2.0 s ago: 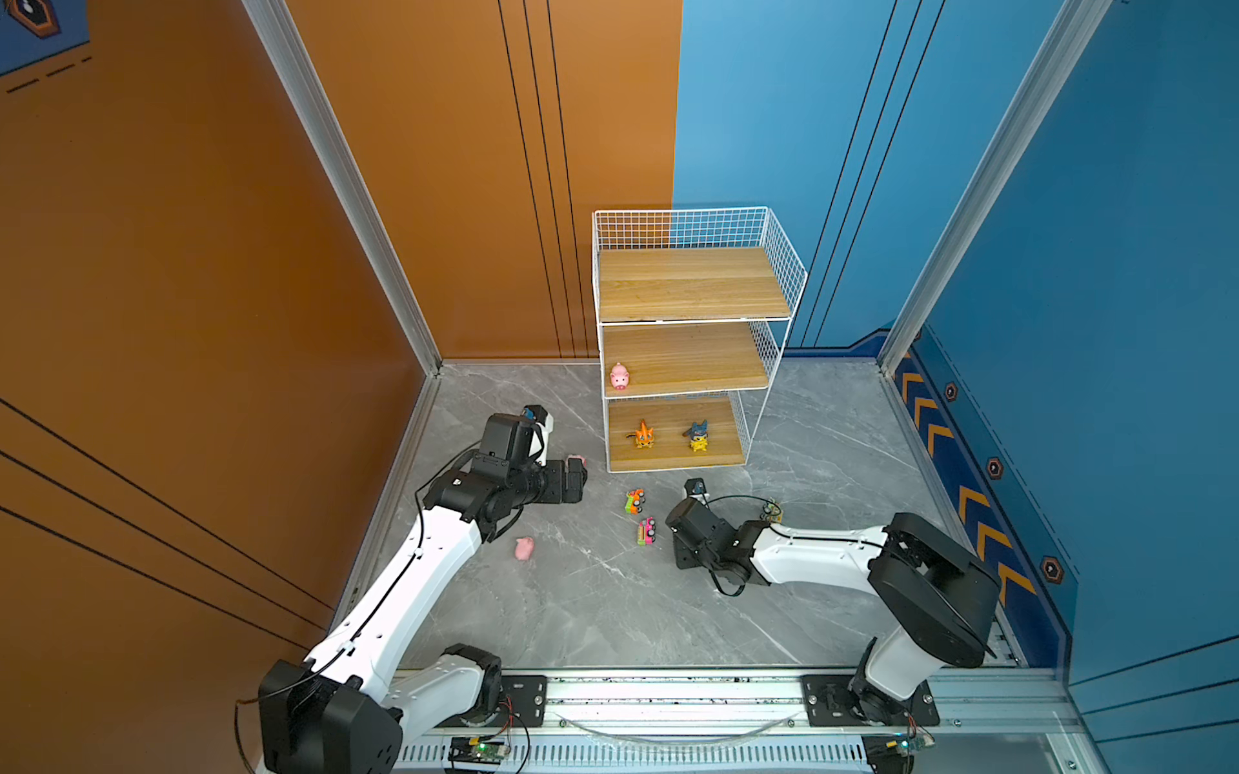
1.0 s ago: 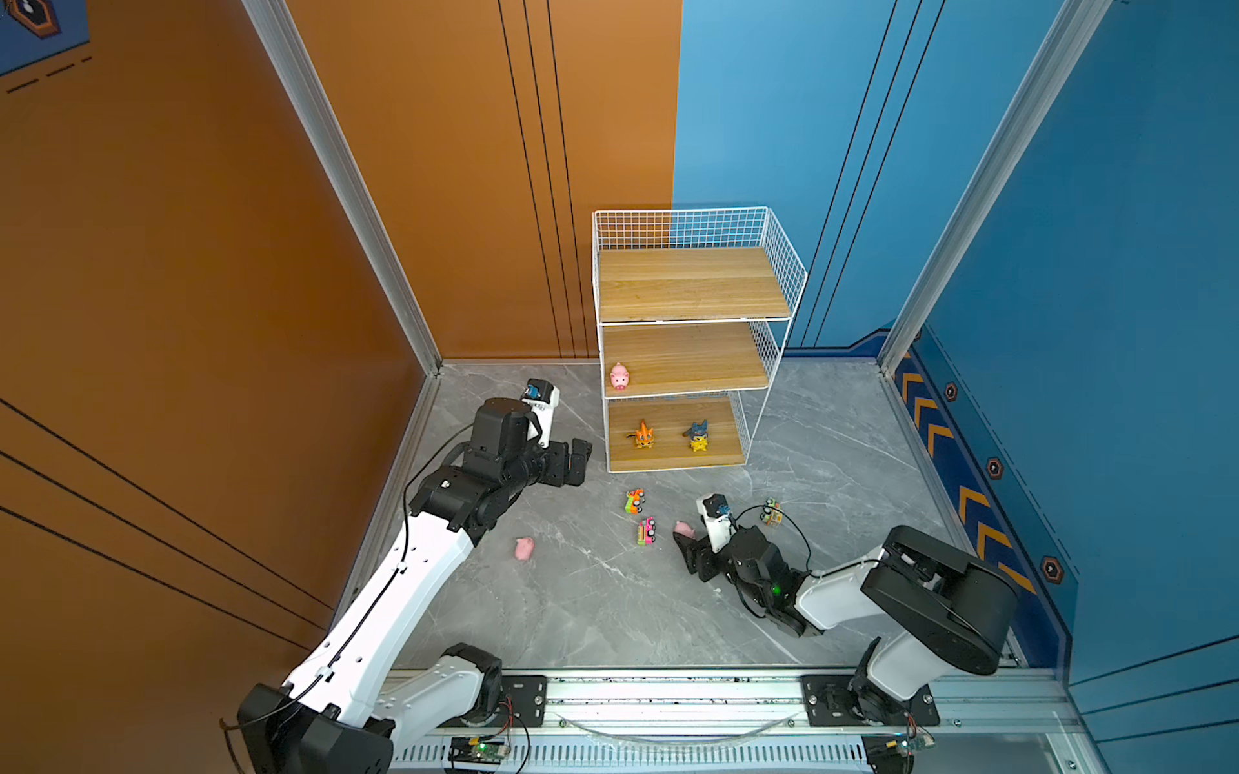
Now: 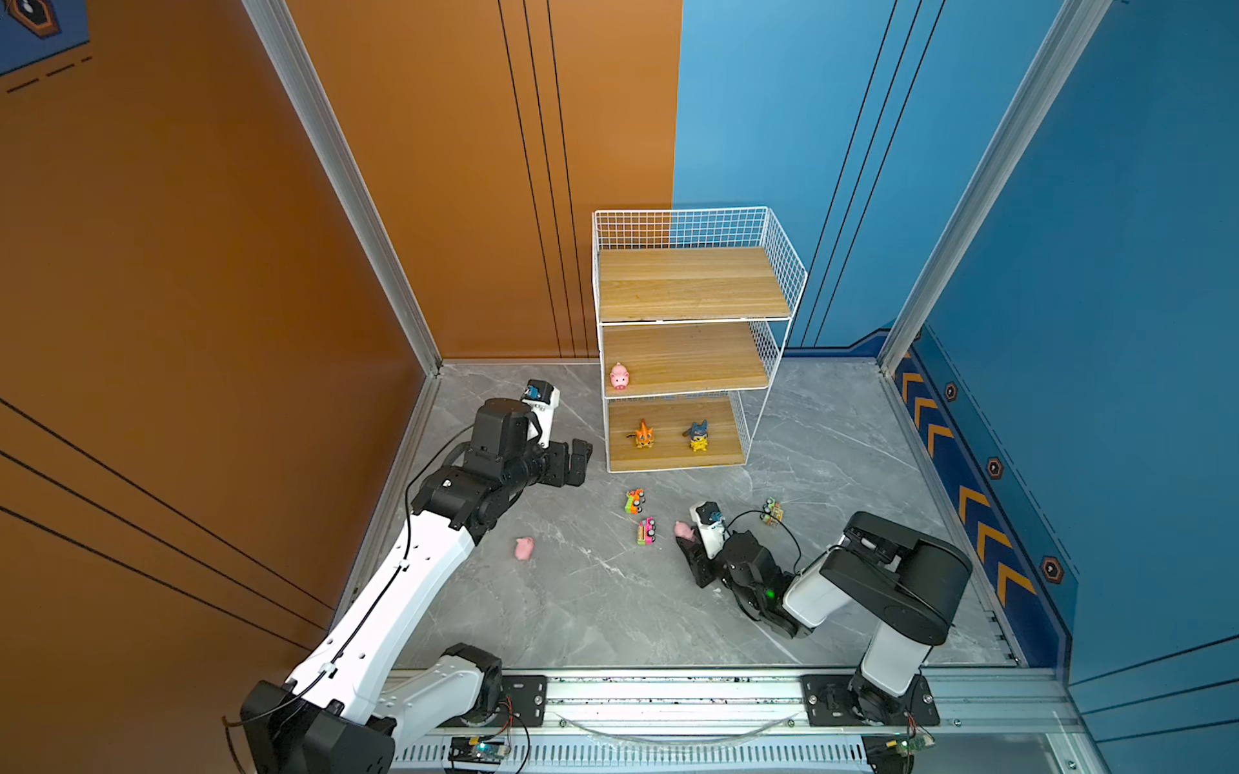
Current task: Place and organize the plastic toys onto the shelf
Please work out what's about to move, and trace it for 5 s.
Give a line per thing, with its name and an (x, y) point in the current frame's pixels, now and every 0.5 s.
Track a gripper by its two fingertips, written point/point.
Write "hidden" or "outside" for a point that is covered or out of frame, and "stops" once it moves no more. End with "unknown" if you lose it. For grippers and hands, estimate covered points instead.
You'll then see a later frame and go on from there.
pink toy pig: (683, 530) (679, 526) (667, 462) (652, 406) (650, 381) hidden hidden hidden hidden (648, 377) (648, 377)
right gripper: (676, 536)/(693, 526) (678, 532)/(689, 522) (661, 468)/(676, 460) (646, 411)/(661, 405) (644, 387)/(660, 382) (640, 383)/(657, 379) (635, 383)/(654, 379) (632, 380)/(654, 378) (631, 371)/(657, 371) (643, 365)/(670, 365) (663, 389)/(689, 386)

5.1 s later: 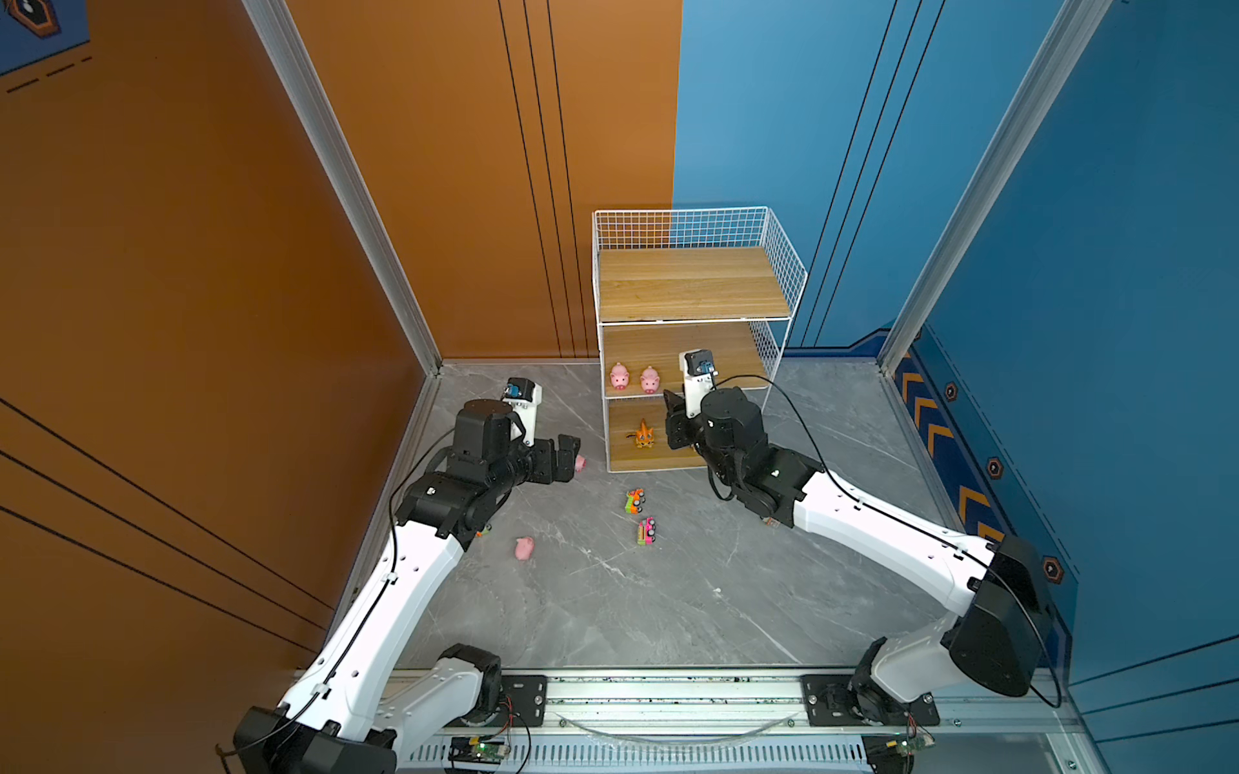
left gripper: (577, 461)/(579, 441) (577, 461)/(579, 441) (577, 461)/(579, 441) (577, 461)/(579, 441) (577, 461)/(579, 441) (577, 461)/(579, 441) (577, 461)/(579, 441) (577, 461)/(579, 441) (563, 486)/(560, 470) (544, 520)/(534, 509) (532, 548)/(517, 540)
right gripper: (666, 393)/(691, 389) (660, 402)/(685, 397) (653, 404)/(676, 398) (652, 398)/(673, 393) (652, 392)/(669, 388) (652, 382)/(667, 380) (651, 377)/(664, 375) (652, 376)/(666, 374) (659, 420)/(676, 413) (667, 481)/(689, 467) (677, 529)/(701, 510)

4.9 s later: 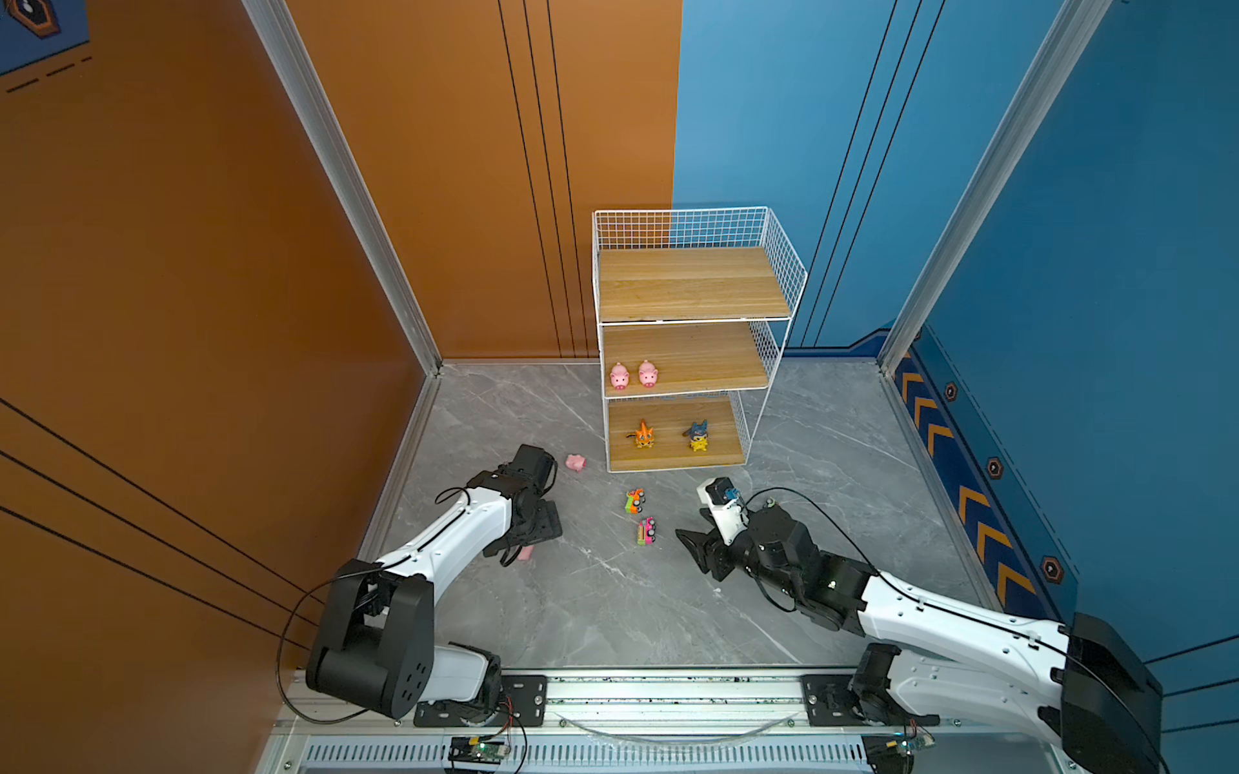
pink toy pig: (523, 548) hidden hidden hidden (594, 536) (594, 536) (594, 536) (595, 534) (596, 529) (592, 522) (588, 519)
left gripper: (530, 548)/(515, 540) (542, 551)/(529, 544) (573, 544)/(560, 538) (602, 544)/(589, 536) (609, 534)/(597, 524) (576, 475)/(570, 451) stops
right gripper: (676, 530)/(699, 511) (689, 524)/(712, 507) (693, 522)/(718, 505) (709, 518)/(738, 503) (703, 534)/(731, 517) (634, 577)/(652, 559) (606, 567)/(620, 551) (595, 545)/(609, 530) (599, 539)/(611, 524) (599, 529)/(609, 515) (594, 519)/(605, 507)

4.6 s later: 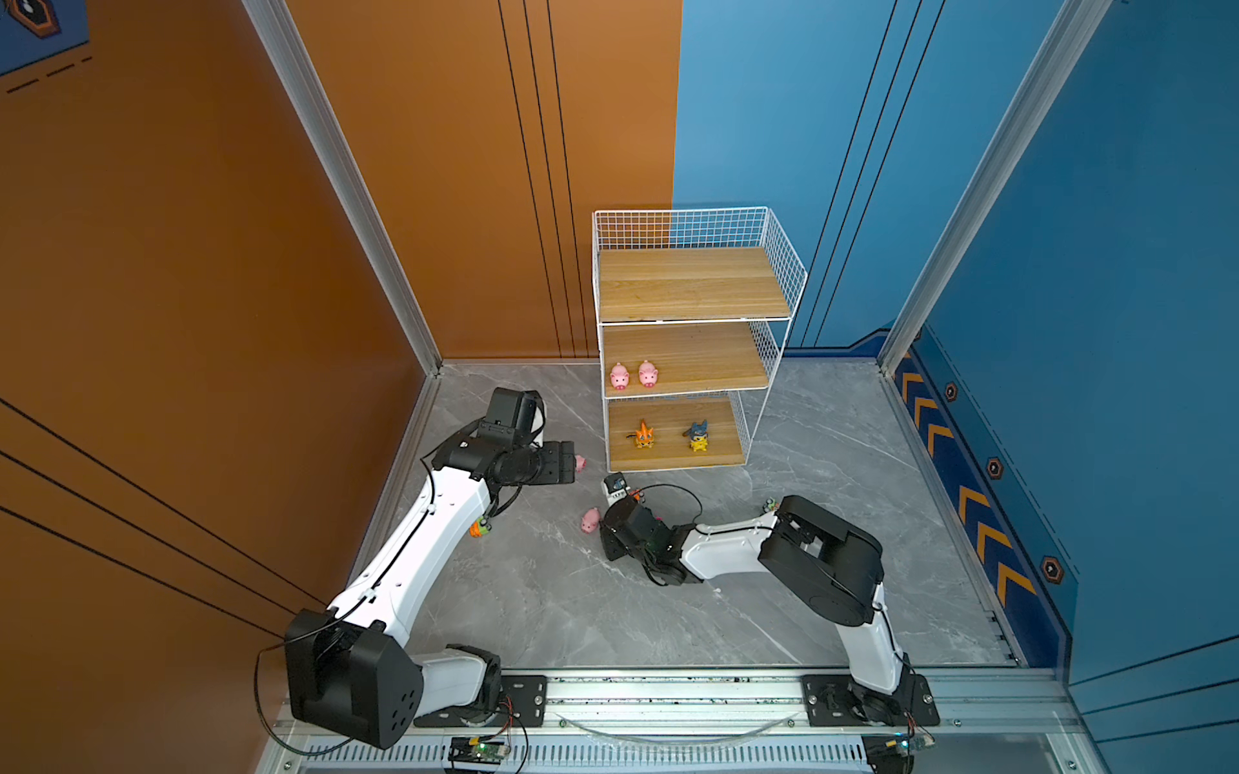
pink toy pig: (591, 521) (587, 519) (583, 517) (583, 517) (583, 517) (583, 517) (581, 517) (581, 513) (579, 515) (581, 507) (636, 442)
right gripper: (598, 526)/(608, 513) (593, 518)/(604, 506) (588, 509)/(601, 499) (574, 527)/(592, 513) (577, 538)/(596, 524) (571, 532)/(592, 519) (569, 524)/(591, 513) (573, 517)/(589, 509) (573, 522)/(587, 513) (575, 513)/(591, 503) (630, 448)/(644, 440)

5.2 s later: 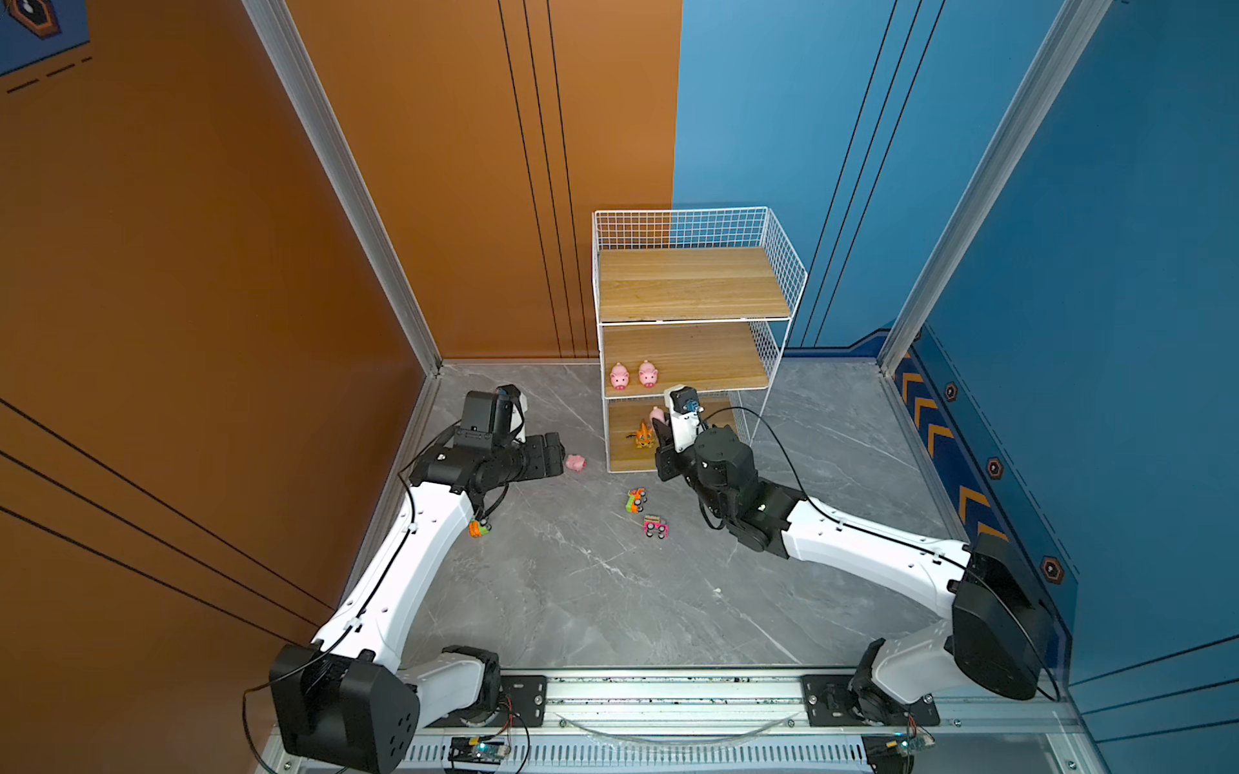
pink toy pig: (658, 416) (674, 393) (677, 377) (679, 361) stops
right gripper: (652, 422)/(666, 414) (668, 397)/(683, 391) (671, 382)/(687, 377) (672, 367)/(687, 361) (673, 360)/(688, 355) (674, 356)/(689, 352) (668, 360)/(691, 356) (676, 396)/(700, 392) (684, 433)/(709, 427) (698, 472)/(725, 462) (712, 510)/(743, 490)

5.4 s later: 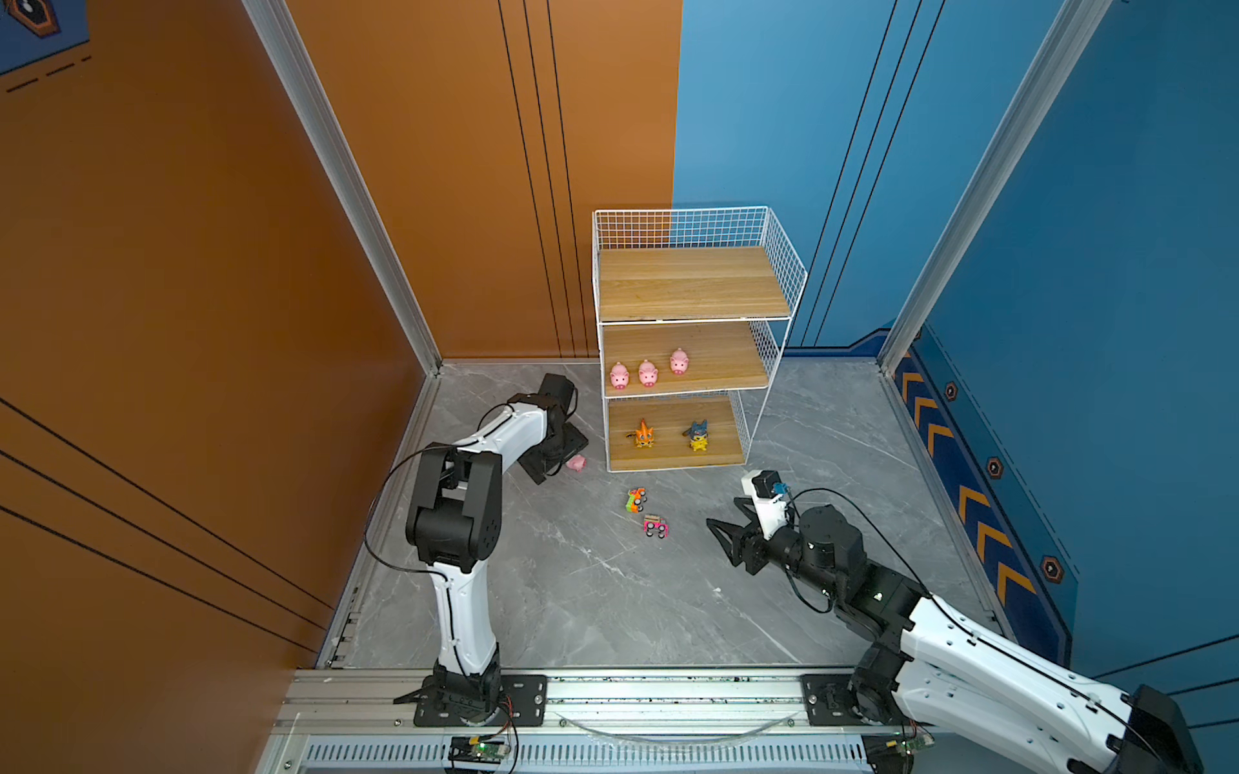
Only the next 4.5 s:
pink toy pig: (575, 462) (576, 462) (576, 462) (577, 465) (576, 481) (577, 487) (582, 481) (587, 475) (591, 473) (643, 484)
left gripper: (567, 466)/(585, 449) (569, 468)/(584, 452) (570, 470)/(583, 456) (571, 475)/(582, 461) (568, 488)/(576, 473) (569, 493)/(575, 477) (574, 486)/(580, 471) (577, 481)/(583, 466) (578, 479)/(587, 461) (584, 459)/(586, 438)
right gripper: (705, 521)/(734, 499) (703, 523)/(732, 503) (702, 526)/(730, 506) (691, 528)/(718, 510) (641, 526)/(667, 515) (603, 516)/(629, 511) (585, 496)/(609, 494) (578, 483)/(599, 479) (585, 479)/(600, 475) (639, 491)/(652, 484)

